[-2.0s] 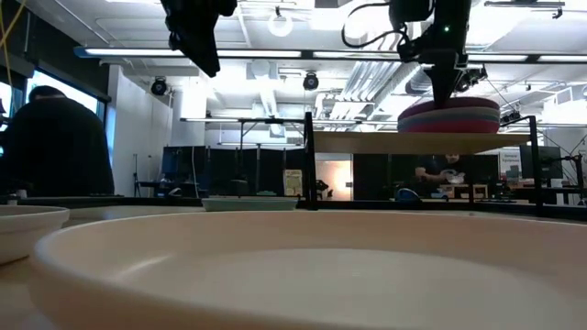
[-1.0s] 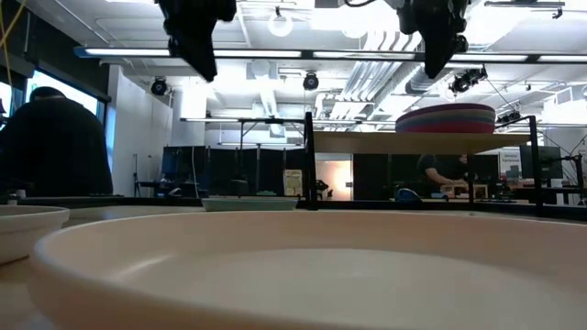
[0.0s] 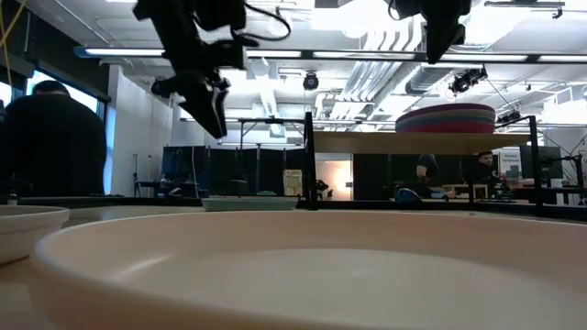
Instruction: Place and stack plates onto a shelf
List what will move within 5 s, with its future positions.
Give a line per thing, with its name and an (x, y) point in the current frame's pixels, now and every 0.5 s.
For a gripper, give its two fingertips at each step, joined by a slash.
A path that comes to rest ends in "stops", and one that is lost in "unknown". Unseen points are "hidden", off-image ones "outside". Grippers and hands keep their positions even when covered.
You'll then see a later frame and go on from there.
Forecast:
pale green plate: (249, 204) (249, 204) (249, 204) (249, 204) (244, 204) (231, 200) (226, 157) (246, 86) (281, 56) (325, 58) (345, 75)
robot's left gripper: (224, 136)/(220, 138) (220, 180)/(215, 184) (222, 195)/(218, 199) (219, 206)/(213, 210) (219, 210)/(216, 212) (215, 205)/(215, 206) (217, 162)/(217, 162) (239, 89)/(239, 89) (279, 57)/(279, 57) (322, 67)/(322, 67) (343, 82)/(343, 82)
robot's right gripper: (431, 58)/(432, 63) (430, 58)/(432, 63) (430, 58)/(432, 63) (429, 58)/(431, 63) (429, 58)/(430, 63) (429, 58)/(430, 63) (427, 58)/(430, 63) (437, 63)/(440, 67) (453, 55)/(457, 58) (459, 43)/(463, 46) (459, 40)/(463, 44)

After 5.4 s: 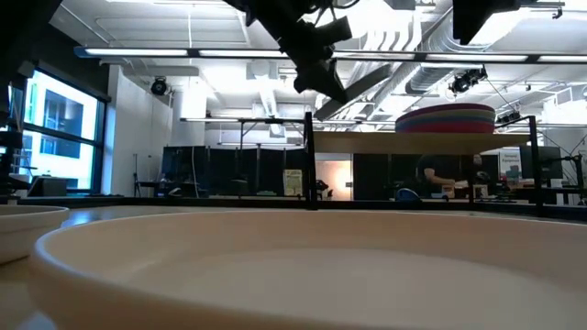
pale green plate: (353, 93) (354, 106) (354, 119) (353, 126) stops
robot's left gripper: (345, 100)/(345, 100) (342, 115)/(342, 115) (341, 123)/(341, 123) (341, 122)/(341, 125) (340, 116)/(340, 121) (339, 78)/(340, 81) (296, 47)/(298, 47) (232, 47)/(233, 45) (207, 28)/(206, 23) (194, 5)/outside outside
robot's right gripper: (458, 40)/(463, 44) (457, 40)/(462, 44) (454, 39)/(459, 43) (453, 39)/(459, 43) (454, 38)/(459, 42) (462, 30)/(466, 36) (477, 31)/(477, 39) (562, 57)/(552, 69) outside outside outside

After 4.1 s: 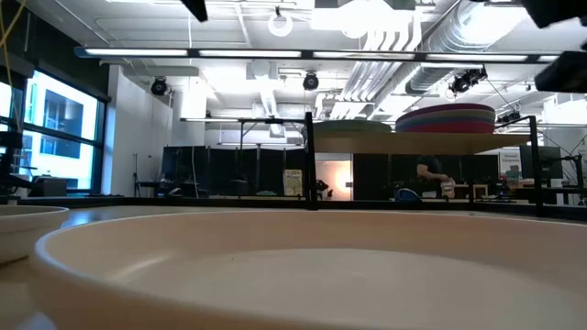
peach plate: hidden hidden hidden hidden hidden hidden (509, 94) (424, 82) (368, 82) (353, 91) (353, 105)
robot's left gripper: (205, 22)/(203, 15) (192, 3)/outside outside outside outside outside outside outside (202, 11)/(200, 5) (215, 36)/(216, 34) (217, 44)/(218, 42)
robot's right gripper: outside outside outside outside outside outside (489, 41)/(489, 41) (430, 42)/(430, 42) (393, 60)/(393, 60) (391, 74)/(391, 74) (386, 89)/(386, 89)

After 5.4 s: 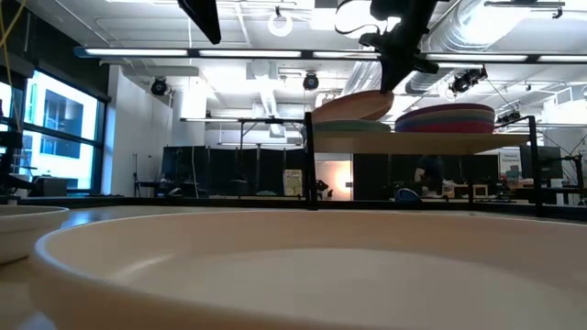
peach plate: (352, 108) (353, 113) (354, 120) stops
robot's left gripper: (217, 44)/(218, 42) (217, 44)/(218, 42) (217, 44)/(218, 42) (217, 44)/(218, 43) (218, 50)/(219, 49) (218, 55)/(220, 54) (218, 56)/(220, 55) (218, 57)/(220, 56) (204, 57)/(206, 54) (145, 74)/(143, 71) (44, 103)/(28, 100)
robot's right gripper: (384, 94)/(384, 94) (385, 102)/(385, 102) (382, 105)/(387, 107) (363, 87)/(369, 93) (343, 84)/(348, 92) (335, 110)/(340, 115) (351, 122)/(357, 125) (350, 112)/(356, 117) (358, 79)/(362, 88) (356, 63)/(360, 72) (360, 50)/(365, 60)

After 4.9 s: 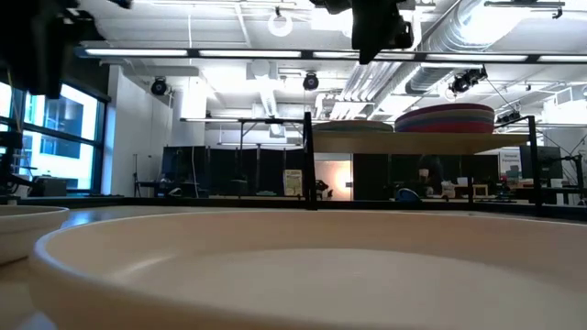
cream plate: (16, 231) (16, 231) (16, 231) (16, 231) (16, 231) (13, 231) (7, 215) (28, 147) (84, 92) (156, 95) (228, 99)
robot's left gripper: (56, 98)/(42, 96) outside outside outside outside outside outside outside (80, 130)/(80, 130) (175, 135)/(175, 135) (218, 112)/(218, 112)
robot's right gripper: (358, 52)/(364, 62) (367, 42)/(371, 53) (370, 38)/(374, 50) (369, 40)/(373, 51) (373, 35)/(377, 47) (378, 30)/(381, 42) (385, 22)/(388, 36) (381, 27)/(386, 39) (370, 47)/(377, 55) (340, 66)/(348, 72) (322, 72)/(331, 78)

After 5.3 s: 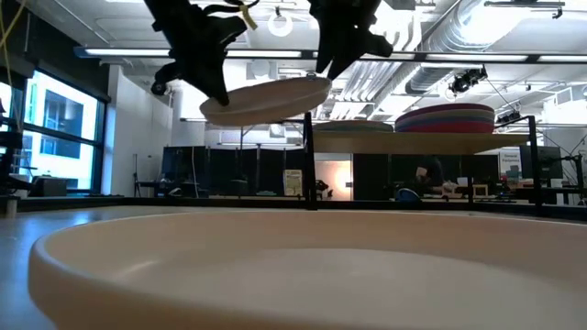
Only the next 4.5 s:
cream plate: (266, 101) (276, 95) (282, 92) (287, 93) (300, 90) (320, 86) (344, 91) (349, 99) (350, 107) (351, 115)
robot's left gripper: (225, 105)/(225, 105) (238, 97)/(238, 97) (240, 96)/(240, 96) (244, 95)/(248, 91) (253, 70)/(259, 62) (249, 67)/(255, 60) (245, 72)/(251, 66) (241, 77)/(248, 71) stops
robot's right gripper: (321, 75)/(328, 80) (323, 79)/(327, 82) (330, 84)/(330, 84) (332, 86)/(332, 86) (341, 92)/(341, 92) (355, 77)/(355, 78) (374, 90)/(374, 90) (377, 106)/(377, 106) (381, 110)/(381, 110) (380, 117)/(380, 117)

